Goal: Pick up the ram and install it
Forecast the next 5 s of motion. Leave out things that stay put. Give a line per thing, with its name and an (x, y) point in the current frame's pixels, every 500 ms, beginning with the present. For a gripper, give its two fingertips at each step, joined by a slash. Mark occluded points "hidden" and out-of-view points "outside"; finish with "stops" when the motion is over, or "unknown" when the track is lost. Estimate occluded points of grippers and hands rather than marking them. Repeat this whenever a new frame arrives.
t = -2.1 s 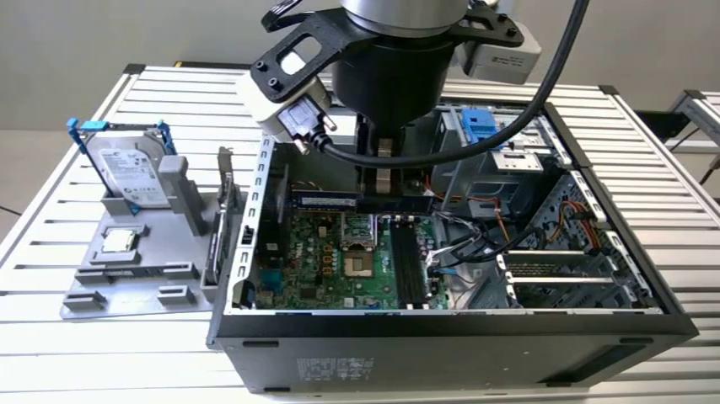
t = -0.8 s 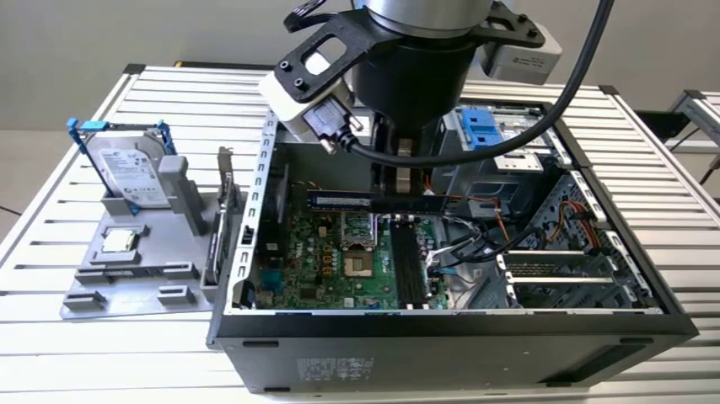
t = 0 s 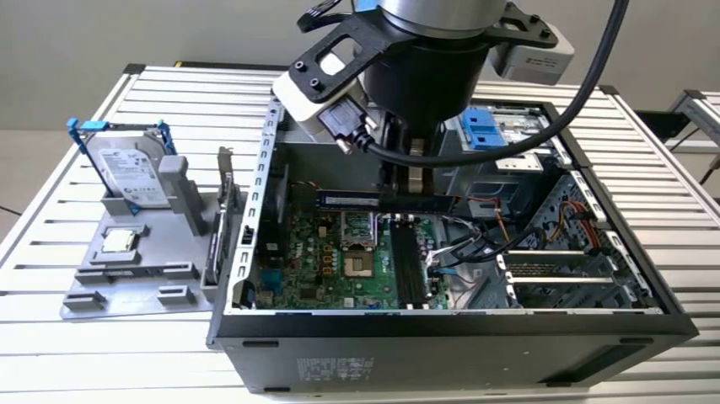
blue RAM stick: (386, 202) (391, 202) (396, 202) (401, 202) (406, 202) (410, 202) (415, 202) (420, 202) (425, 202) (431, 202) (436, 202)
gripper: (391, 207)/(391, 207) (396, 207)/(396, 207) (401, 207)/(401, 207) (406, 207)/(406, 207) (410, 207)/(410, 207) (414, 207)/(414, 207) (418, 207)/(418, 207) (422, 207)/(422, 207) (427, 207)/(427, 207) (431, 207)/(431, 207) (436, 207)/(436, 207)

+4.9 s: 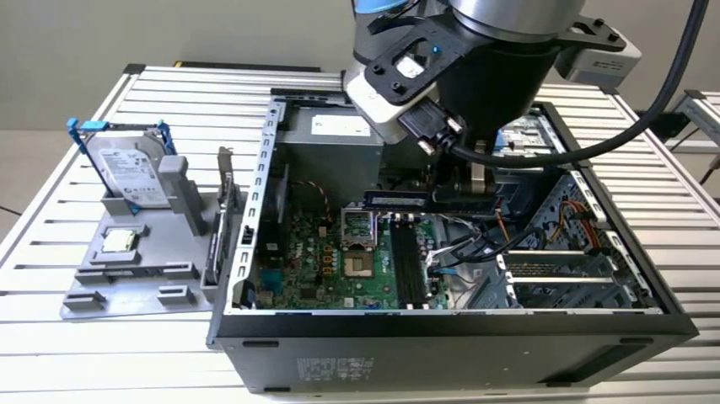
blue RAM stick: (434, 202) (441, 202) (447, 202) (450, 202) (454, 202) (457, 202) (462, 202) (467, 202) stops
gripper: (435, 207)/(435, 207) (443, 207)/(443, 207) (448, 207)/(448, 207) (450, 207)/(450, 207) (454, 207)/(454, 207) (457, 207)/(457, 207) (462, 207)/(462, 207) (466, 207)/(466, 207) stops

